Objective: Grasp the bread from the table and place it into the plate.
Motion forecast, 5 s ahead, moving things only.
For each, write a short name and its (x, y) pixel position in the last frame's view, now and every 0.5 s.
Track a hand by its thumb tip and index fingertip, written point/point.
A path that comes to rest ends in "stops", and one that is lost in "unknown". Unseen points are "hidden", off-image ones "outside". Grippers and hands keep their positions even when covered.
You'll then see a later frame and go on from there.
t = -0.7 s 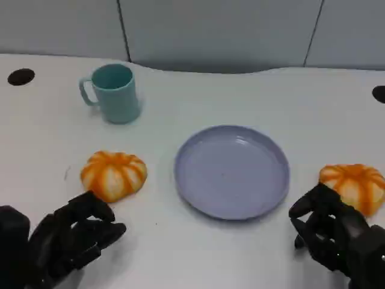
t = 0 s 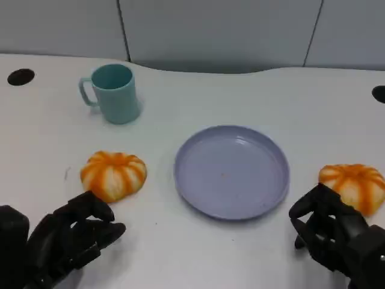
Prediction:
orange striped bread bun: (114, 176) (114, 176) (114, 176) (114, 176) (114, 175) (114, 174) (117, 168) (135, 133) (194, 122) (228, 147) (230, 177)
left robot hand: (123, 228)/(112, 219) (117, 216)/(117, 183) (110, 204)/(121, 148) (113, 192)/(126, 141) (120, 188)/(127, 150) (124, 187)/(123, 156) (130, 184)/(122, 155) (148, 158)/(135, 120) (194, 151)/(195, 110) (220, 164)/(234, 121) (221, 173)/(242, 127)
right robot hand: (294, 220)/(291, 214) (290, 220)/(288, 214) (287, 220)/(285, 214) (287, 221)/(285, 215) (288, 224)/(286, 217) (289, 225)/(286, 219) (288, 224)/(286, 218) (285, 221)/(283, 215) (282, 220)/(280, 215) (277, 222)/(275, 216) (271, 223)/(269, 218)

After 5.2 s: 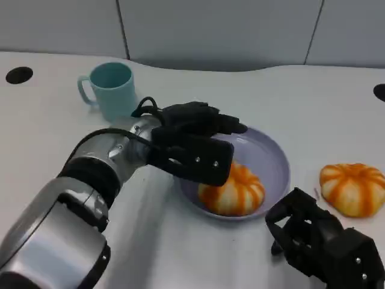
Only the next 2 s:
left robot hand: (221, 177)/(245, 129) (214, 157)/(233, 101) (153, 140)/(161, 111) (122, 182)/(117, 163) (118, 222)/(108, 209)
right robot hand: (269, 224)/(267, 219) (271, 224)/(270, 218) (275, 222)/(273, 217) (279, 223)/(276, 218) (283, 225)/(281, 220)

